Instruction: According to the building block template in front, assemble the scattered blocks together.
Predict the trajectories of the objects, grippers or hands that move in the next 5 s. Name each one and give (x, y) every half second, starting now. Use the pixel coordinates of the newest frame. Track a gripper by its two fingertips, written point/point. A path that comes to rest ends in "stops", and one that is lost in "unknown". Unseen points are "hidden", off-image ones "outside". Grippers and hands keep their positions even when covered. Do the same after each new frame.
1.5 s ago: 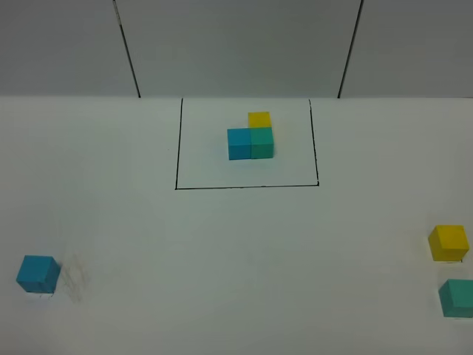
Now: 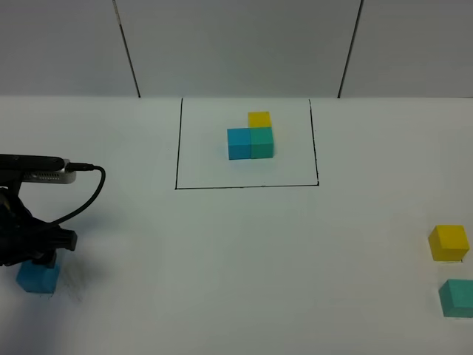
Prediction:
blue cube: (38, 274) (38, 274) (38, 274) (37, 273) (37, 271) (174, 261) (236, 255) (236, 266) (237, 270) stops
left gripper: (49, 266)/(3, 264) (53, 271)/(6, 268) (57, 275)/(10, 273) (58, 278)/(13, 274) (52, 281)/(16, 271) (166, 301)/(180, 275) (228, 288)/(233, 259) (233, 298)/(236, 267) (240, 296)/(228, 278) (238, 274)/(210, 274) (200, 215)/(177, 211)

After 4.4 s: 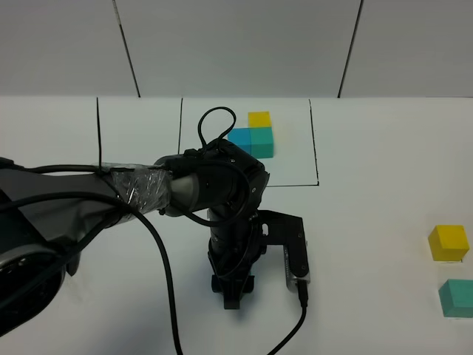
left gripper: (248, 288)/(217, 288) (201, 218)/(179, 214) outside outside outside outside outside outside outside outside outside

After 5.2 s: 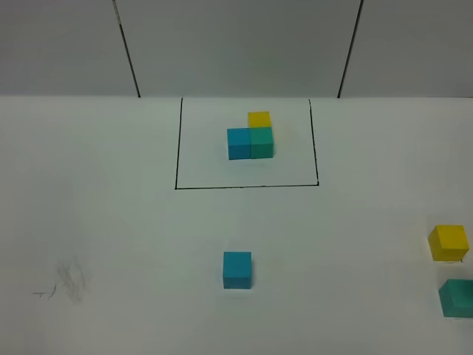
green cube: (459, 298) (459, 298) (459, 298) (459, 298) (464, 283) (404, 262) (323, 253) (296, 256) (279, 261) (264, 264) (267, 274)
right gripper: outside (449, 283)/(472, 284) (440, 298)/(472, 299) (442, 301)/(472, 299) (450, 288)/(472, 278) (408, 290)/(403, 267) (329, 282)/(320, 257) (304, 286)/(293, 259) (289, 293)/(277, 264) (276, 295)/(262, 267) (277, 304)/(265, 275)

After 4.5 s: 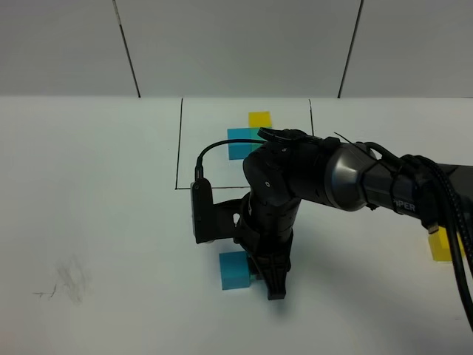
green cube: (264, 263) (267, 273) (262, 261) (261, 263) (259, 263) stops
right gripper: (276, 295)/(262, 266) (277, 304)/(265, 275) (276, 290)/(261, 263) (274, 291)/(260, 264) (271, 291)/(257, 264) (268, 294)/(256, 267) (271, 284)/(267, 261) (333, 236)/(356, 215) (393, 215)/(436, 193) (411, 233)/(458, 218) (421, 247)/(467, 237)

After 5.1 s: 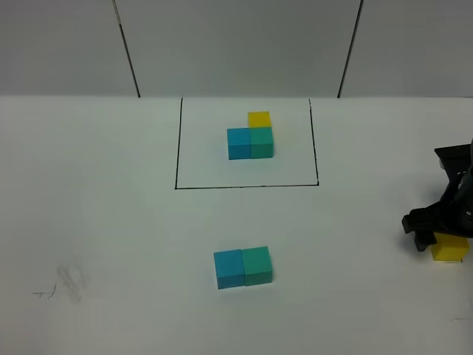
yellow cube: (449, 243) (389, 212) (329, 181) (287, 202) (263, 220) (259, 222) (258, 233) (257, 241) (255, 241) (253, 241) (251, 241)
right gripper: (422, 248)/(467, 239) (367, 216)/(407, 207) (312, 183)/(346, 174) (271, 207)/(303, 200) (247, 223)/(278, 217) (243, 226)/(274, 220) (242, 238)/(273, 232) (241, 247)/(272, 242) (240, 248)/(271, 243) (237, 248)/(268, 243) (228, 249)/(268, 244)

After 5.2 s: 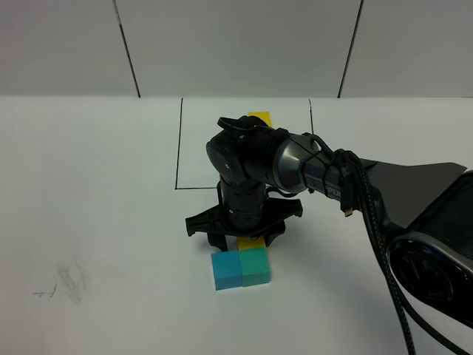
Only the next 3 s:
right gripper: (223, 249)/(268, 244) (245, 207)/(298, 184) (387, 111)/(439, 86) outside outside outside outside

